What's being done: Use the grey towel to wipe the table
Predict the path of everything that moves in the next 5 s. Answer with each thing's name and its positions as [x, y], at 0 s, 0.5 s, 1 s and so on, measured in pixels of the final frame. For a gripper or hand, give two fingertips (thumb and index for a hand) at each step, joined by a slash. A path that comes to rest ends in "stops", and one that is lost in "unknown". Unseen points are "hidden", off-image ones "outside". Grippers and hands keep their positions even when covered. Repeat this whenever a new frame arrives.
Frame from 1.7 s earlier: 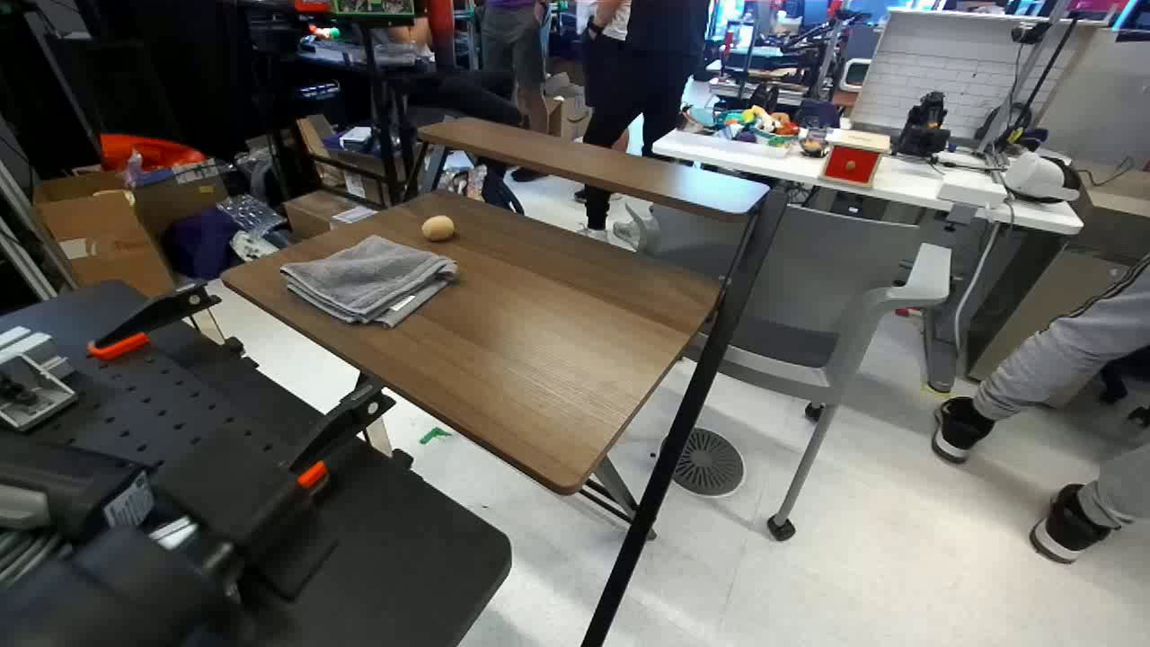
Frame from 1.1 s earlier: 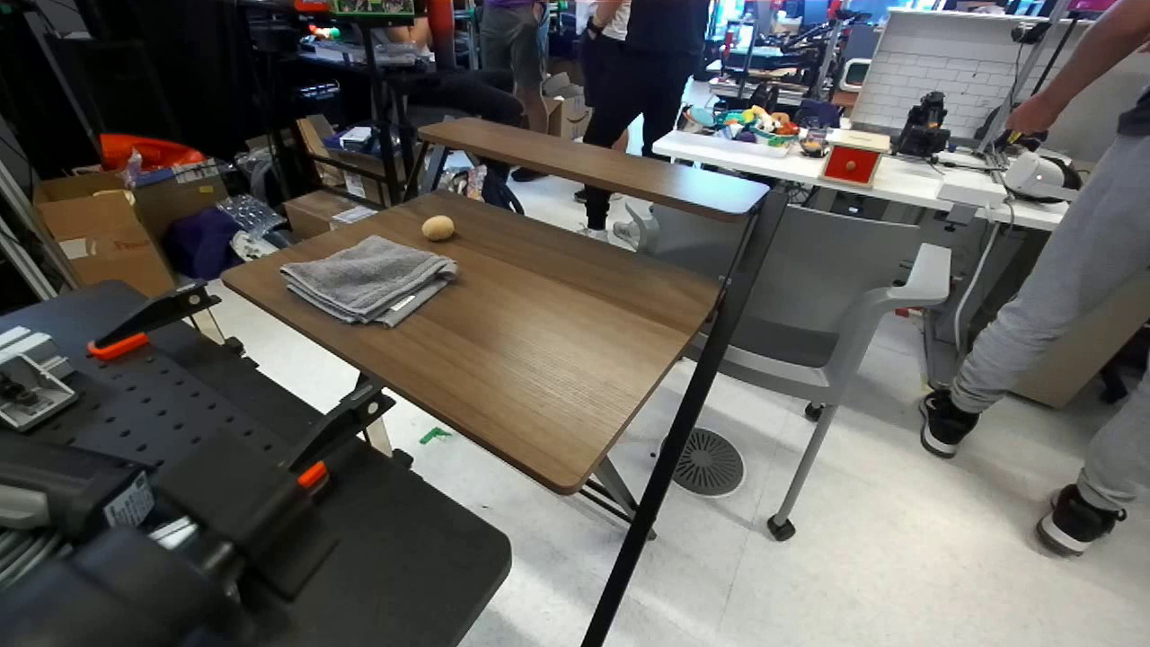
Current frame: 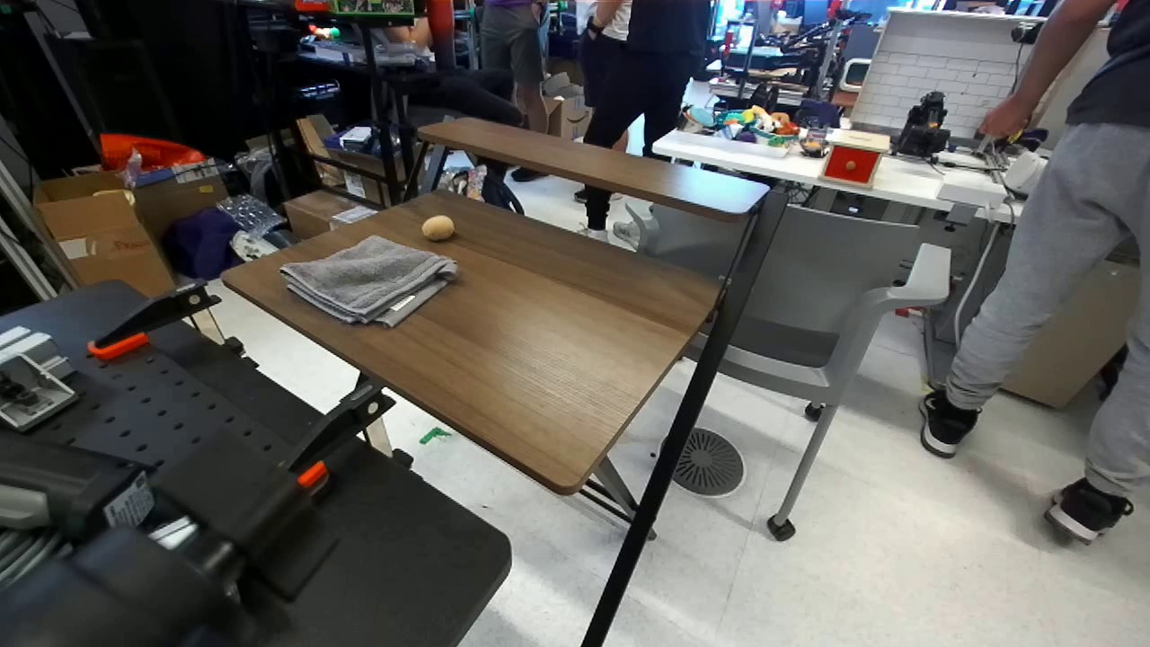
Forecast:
human hand: [985, 128]/[979, 142] [1003, 140]/[994, 153] [1021, 152]/[1009, 164] [1075, 132]/[1068, 145] outside outside outside outside outside outside outside
gripper: outside outside outside [293, 40]/[243, 1] [302, 50]/[254, 12] [342, 155]/[303, 117] [332, 239]/[297, 202] [341, 235]/[306, 198] [369, 205]/[340, 169] [382, 270]/[366, 236] [377, 297]/[365, 264]

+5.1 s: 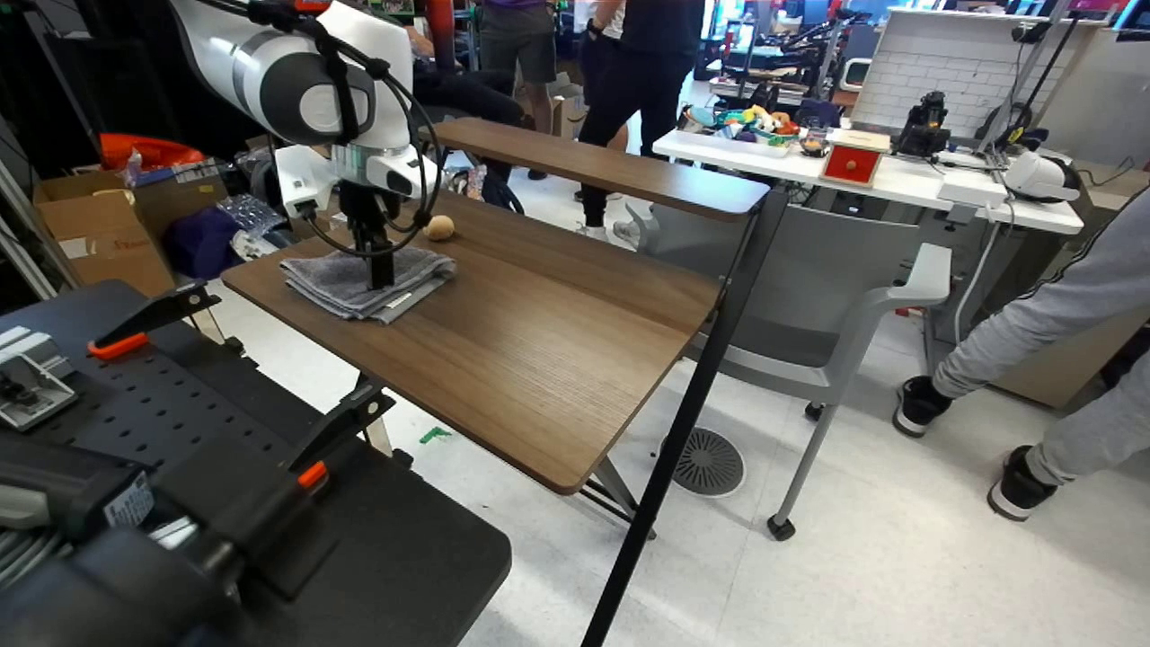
grey folded towel: [368, 279] [461, 284] [554, 289] [617, 284] [524, 246] [477, 250] [465, 288] [484, 350] [517, 392] [477, 351] [386, 308]
tan egg-shaped object: [438, 228] [438, 228] [438, 228] [438, 228] hidden hidden [399, 234] hidden [395, 234] hidden hidden
gripper: [378, 296]/[366, 263] [453, 338]/[452, 302] [582, 355]/[583, 310] [623, 319]/[624, 273] [506, 260]/[504, 217] [469, 267]/[465, 224] [464, 314]/[457, 274] [470, 383]/[477, 343] [494, 421]/[514, 379] [461, 382]/[471, 342] [345, 322]/[345, 285]

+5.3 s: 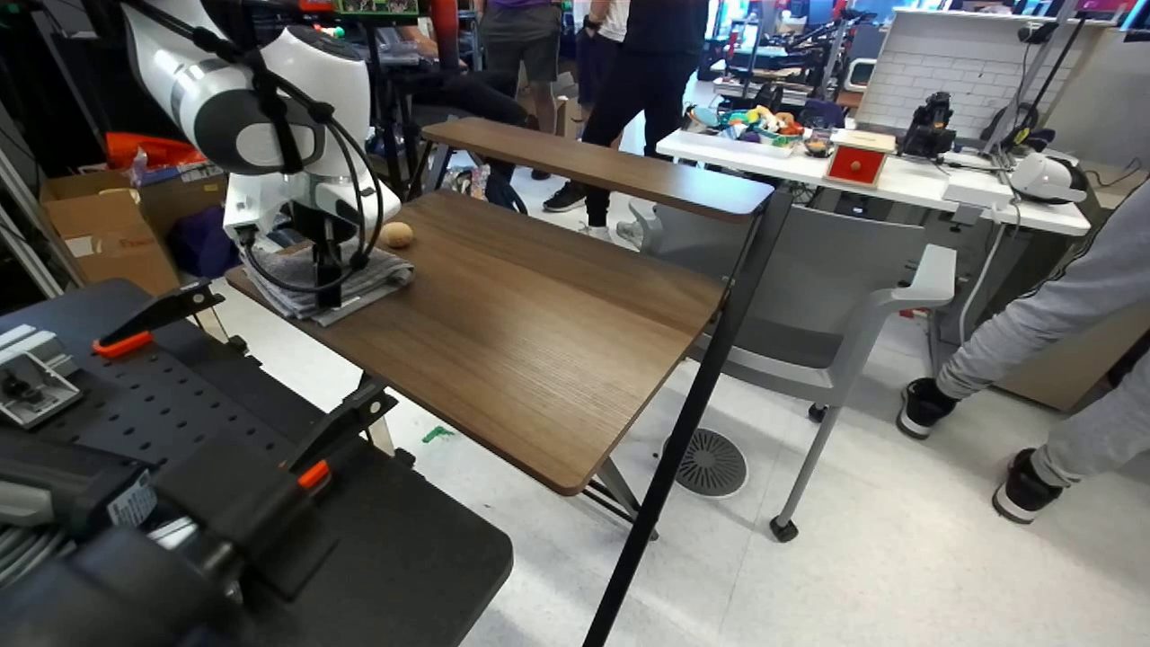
grey folded towel: [325, 279] [448, 301] [525, 291] [568, 272] [543, 239] [497, 221] [491, 224] [530, 257] [570, 290] [594, 322] [556, 352]
gripper: [327, 310]/[323, 271] [438, 330]/[437, 291] [527, 351]/[525, 310] [571, 297]/[569, 257] [540, 264]/[540, 224] [486, 242]/[485, 202] [490, 244]/[492, 205] [548, 290]/[555, 250] [590, 344]/[602, 301] [582, 357]/[590, 316] [497, 379]/[497, 340]

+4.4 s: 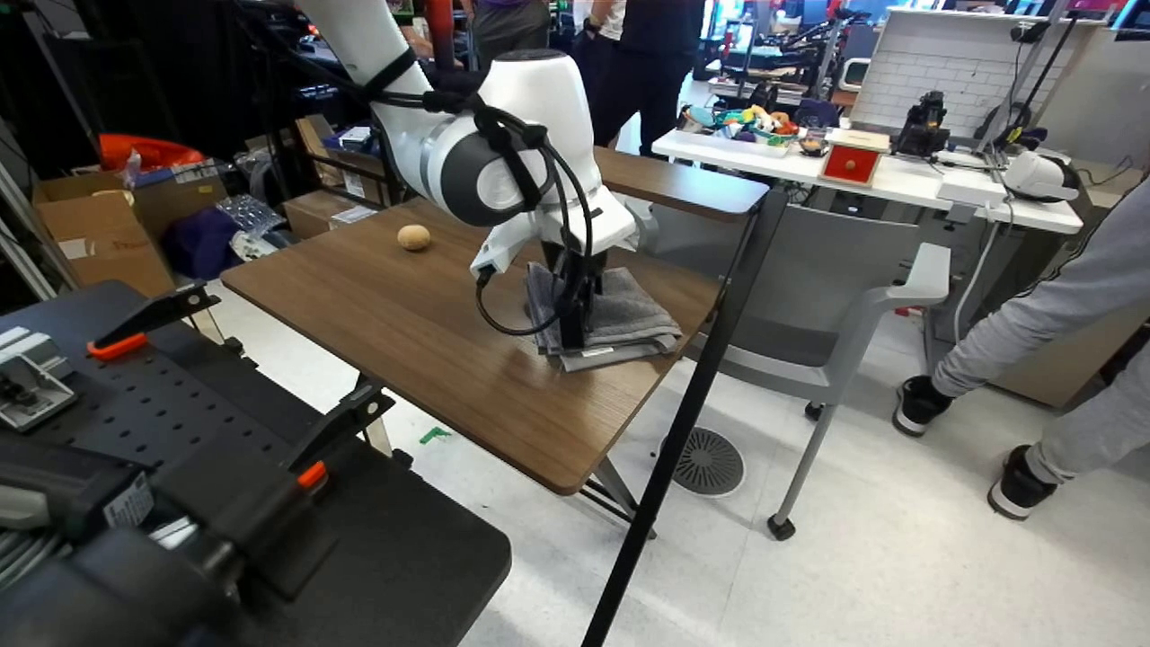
grey folded towel: [602, 316] [564, 346] [526, 375] [521, 372] [521, 363] [448, 325] [407, 307] [388, 289] stops
gripper: [588, 352]/[598, 310] [513, 375]/[513, 335] [504, 399]/[509, 361] [549, 438]/[564, 398] [515, 391]/[521, 353] [441, 360]/[440, 322] [404, 317]/[395, 278] [357, 192]/[340, 149] [373, 192]/[356, 149] [427, 236]/[413, 198] [433, 252]/[420, 216]

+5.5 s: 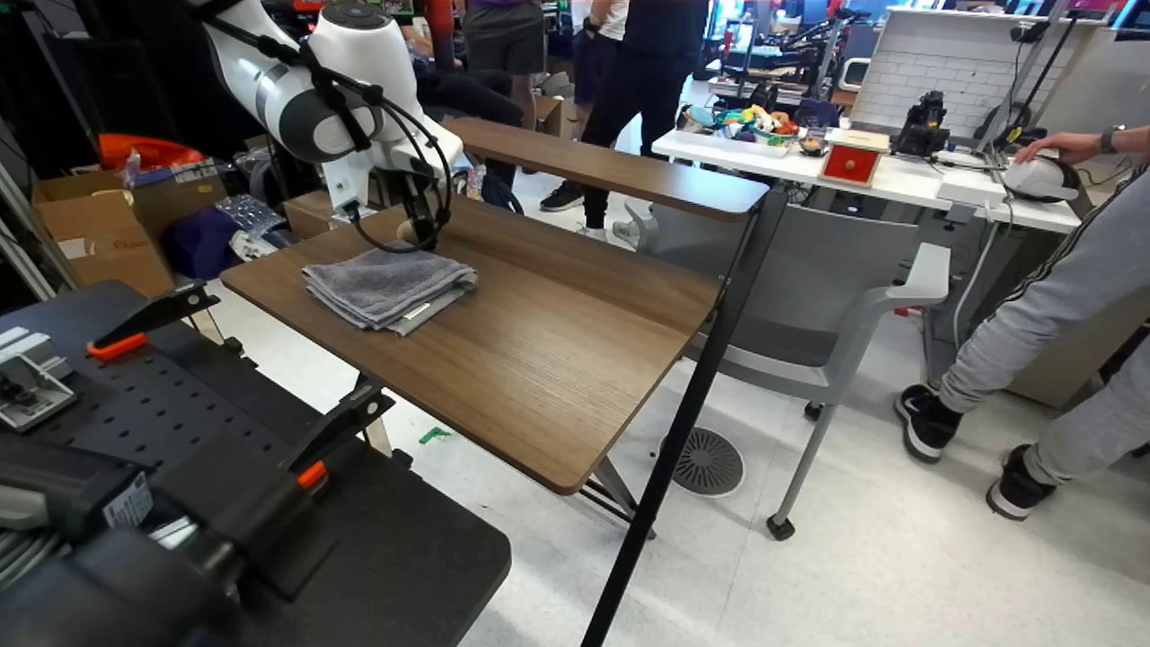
tan egg-shaped object: [413, 232] [403, 232] [402, 232] [401, 232] [401, 232] [401, 232] [416, 232] [465, 234] [526, 249] [605, 281] [656, 303]
human hand: [1048, 158]/[1015, 160] [1064, 153]/[1052, 163] outside outside outside outside outside outside outside outside outside
gripper: [432, 247]/[420, 216] [432, 235]/[428, 225] [439, 225]/[437, 217] [427, 222]/[419, 194] [414, 229]/[407, 195] [402, 239]/[399, 207] [402, 247]/[401, 232] [433, 241]/[433, 236] [548, 274]/[548, 269] [661, 336]/[663, 331] [639, 308]/[641, 302]

